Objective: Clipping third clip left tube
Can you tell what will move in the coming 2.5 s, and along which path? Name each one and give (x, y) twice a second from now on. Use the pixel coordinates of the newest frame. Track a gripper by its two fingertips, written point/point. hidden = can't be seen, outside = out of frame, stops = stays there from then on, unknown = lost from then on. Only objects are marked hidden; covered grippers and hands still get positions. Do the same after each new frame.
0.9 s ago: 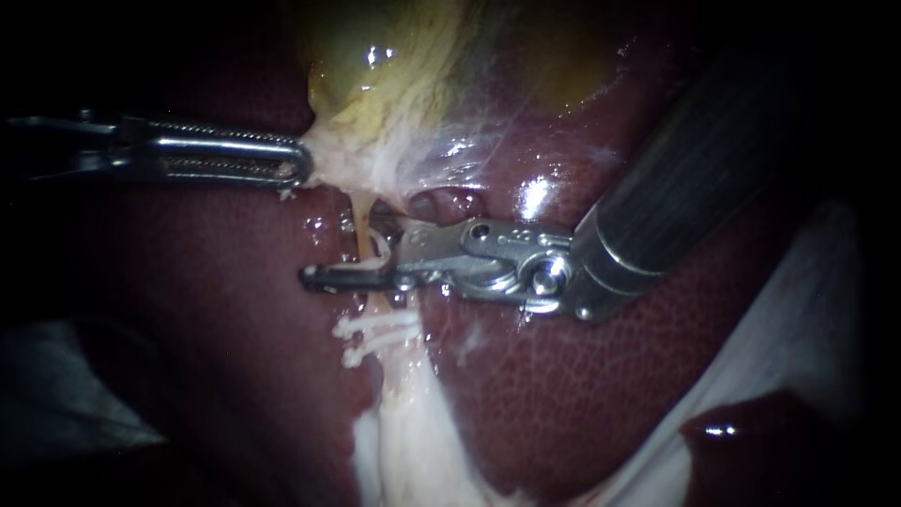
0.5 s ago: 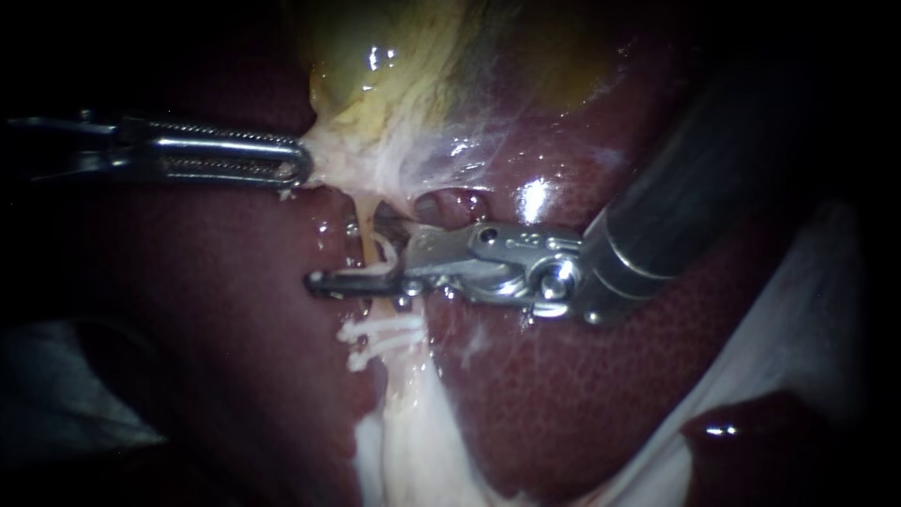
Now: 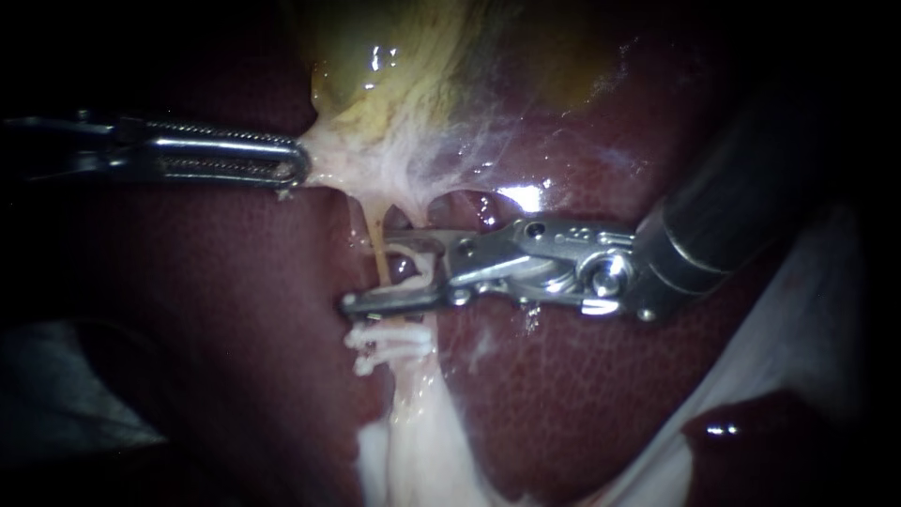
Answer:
white surgical clip: (393, 275) (384, 276) (360, 279) stops
right gripper: (345, 304)/(358, 245) (335, 313)/(339, 252) (314, 318)/(310, 256) (315, 314)/(311, 260) (317, 310)/(313, 263) (315, 301)/(313, 274)

